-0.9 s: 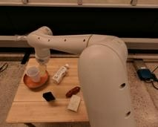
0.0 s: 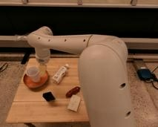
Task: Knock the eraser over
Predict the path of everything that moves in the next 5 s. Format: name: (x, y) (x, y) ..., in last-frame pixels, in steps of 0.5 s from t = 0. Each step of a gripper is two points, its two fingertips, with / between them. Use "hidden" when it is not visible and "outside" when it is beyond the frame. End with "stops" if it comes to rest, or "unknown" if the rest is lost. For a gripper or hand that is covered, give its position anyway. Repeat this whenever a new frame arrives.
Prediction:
black eraser: (49, 97) (49, 97) (49, 97) (49, 97) (49, 97) (49, 97) (49, 97) (49, 97) (49, 97) (49, 96) (50, 92)
robot's right gripper: (42, 76)/(46, 63) (42, 76)/(46, 63) (42, 76)/(46, 63) (42, 76)/(46, 63) (42, 77)/(44, 63) (36, 87)/(37, 72) (37, 97)/(38, 80) (43, 101)/(44, 84) (47, 99)/(48, 83) (48, 96)/(49, 81) (50, 91)/(51, 76)

